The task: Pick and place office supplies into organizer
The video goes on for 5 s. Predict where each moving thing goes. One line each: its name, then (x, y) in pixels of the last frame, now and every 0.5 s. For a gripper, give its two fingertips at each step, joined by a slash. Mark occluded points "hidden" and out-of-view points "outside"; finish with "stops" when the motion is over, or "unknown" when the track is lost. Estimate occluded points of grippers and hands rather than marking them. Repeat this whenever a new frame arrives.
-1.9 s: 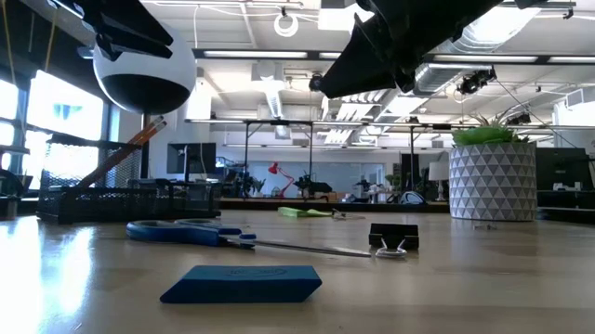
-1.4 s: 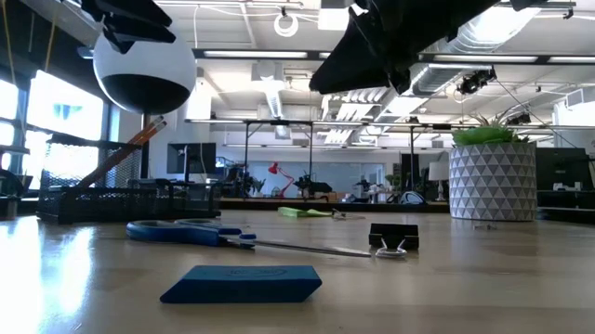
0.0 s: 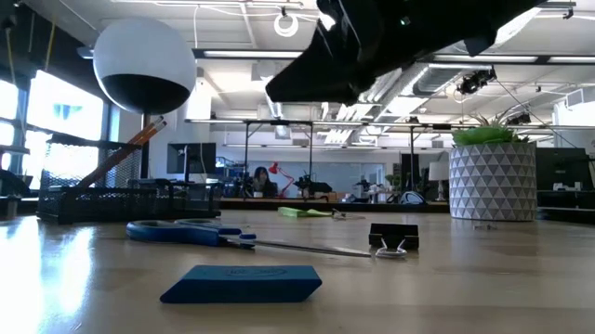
black pen: hidden hidden hidden hidden hidden hidden hidden hidden (35, 88) (131, 45) (140, 45)
robot's left gripper: outside outside outside outside outside outside outside outside (53, 103)/(49, 105) (140, 56)/(137, 57) (149, 56)/(146, 58)
robot's right gripper: (266, 92)/(269, 97) (261, 85)/(264, 90) (262, 96)/(264, 97) (263, 102)/(264, 103) (264, 104)/(266, 106) (264, 106)/(266, 107) (265, 106)/(267, 107) (251, 70)/(252, 77) (235, 51)/(236, 64) (202, 52)/(201, 72) (146, 29)/(147, 72)

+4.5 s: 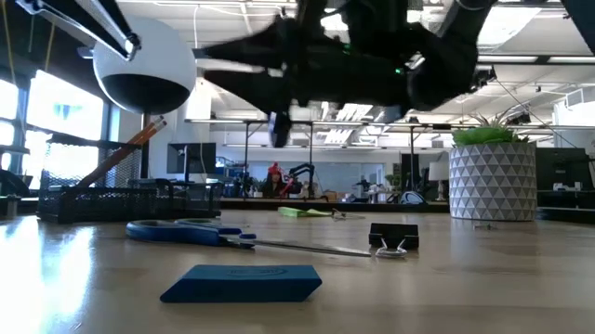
black pen: (131, 45) (140, 45) (139, 46) (143, 70) (147, 88) (153, 95) (160, 57) (160, 40) (123, 38) (116, 49) (110, 60)
robot's left gripper: (140, 56)/(137, 57) (149, 56)/(146, 58) (150, 55)/(148, 57) (148, 56)/(146, 58) (136, 64)/(122, 71) (129, 4)/(106, 3) outside outside outside (119, 18)/outside (120, 20)/(120, 18)
robot's right gripper: (202, 52)/(201, 72) (146, 29)/(147, 72) (128, 28)/(131, 56) (134, 63)/(134, 65) (139, 83)/(139, 84) (151, 110)/(152, 111) (156, 54)/(156, 55) (160, 30)/(160, 31) (106, 36)/(107, 37) (103, 31)/(104, 32) (106, 54)/(110, 58)

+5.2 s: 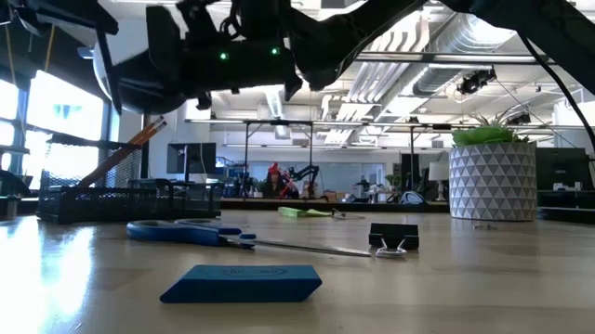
black pen: (107, 65) (86, 82) (85, 109) (91, 131) (97, 152) (100, 164) stops
blue-handled scissors: (232, 238) (232, 238) (232, 238) (232, 238) (232, 238) (232, 238) (232, 238) (226, 237) (215, 236) (204, 236) (218, 233)
robot's left gripper: (117, 25)/(117, 24) (102, 52)/(103, 51) (107, 76)/(109, 76) (105, 79)/(107, 78) (133, 53)/(134, 51) (154, 4)/outside outside outside (124, 1)/outside (125, 14)/(112, 3) (132, 41)/(120, 31)
robot's right gripper: (112, 75)/(120, 80) (120, 135)/(129, 139) (102, 147)/(112, 150) (114, 167)/(124, 169) (127, 164)/(136, 167) (212, 168)/(222, 169) (208, 145)/(219, 150) (210, 180)/(231, 184) (227, 219)/(247, 215) (203, 248)/(226, 236) (222, 240)/(235, 231)

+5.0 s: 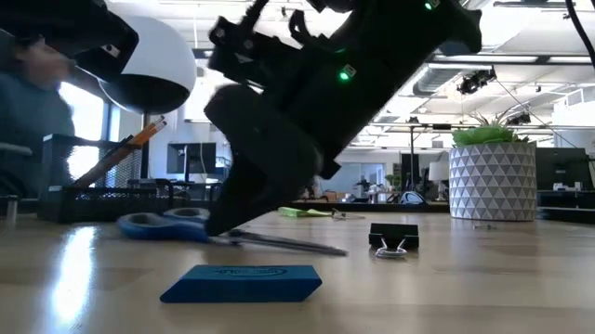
blue-handled scissors: (218, 233) (275, 228) (275, 228) (257, 227) (238, 226) (251, 71) (257, 207) (263, 211) (270, 215) stops
robot's left gripper: (132, 41)/(120, 31) (132, 41)/(120, 32) (129, 40)/(117, 31) (129, 40)/(117, 31) (129, 40)/(116, 30) outside outside outside outside outside outside
robot's right gripper: (222, 240)/(235, 231) (267, 218)/(275, 211) (256, 223)/(275, 211) (251, 241)/(269, 229) (231, 230)/(240, 225) (244, 72)/(254, 73) outside (250, 86)/(257, 85) (245, 154)/(254, 150) (244, 182)/(250, 179) (253, 194)/(257, 191)

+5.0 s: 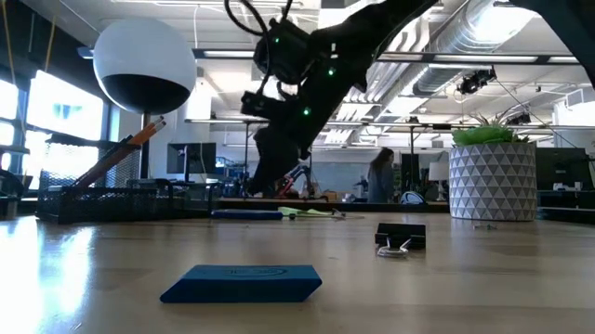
blue-handled scissors: (270, 215) (270, 215) (270, 215) (271, 215) (279, 216) (288, 216) (293, 177) (260, 83) (197, 27) (158, 32) (138, 52)
robot's right gripper: (253, 194)/(257, 191) (237, 200)/(241, 196) (239, 203)/(244, 199) (245, 219)/(249, 213) (254, 229)/(258, 225) (262, 227)/(264, 224) (272, 186)/(272, 185) (250, 59)/(252, 60) outside outside (141, 3)/(143, 6)

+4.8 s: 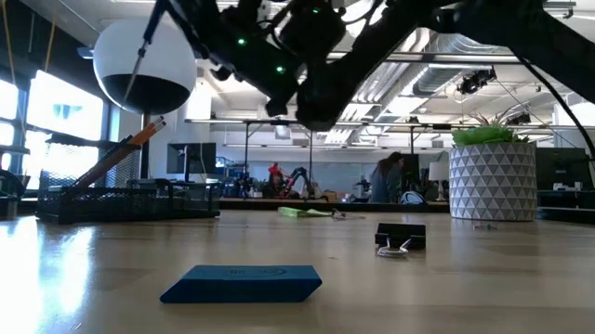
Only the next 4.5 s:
blue-handled scissors: (146, 41) (127, 69) (115, 120) (109, 119) (115, 115) (124, 113) (133, 111) (133, 123) (122, 119) (115, 121)
robot's right gripper: outside (131, 28)/(133, 31) (128, 75)/(132, 79) (119, 71)/(130, 82) (108, 76)/(132, 91) (99, 92)/(133, 101) (129, 71)/(161, 76) (138, 101)/(167, 111) (127, 84)/(157, 98) (122, 103)/(149, 118)

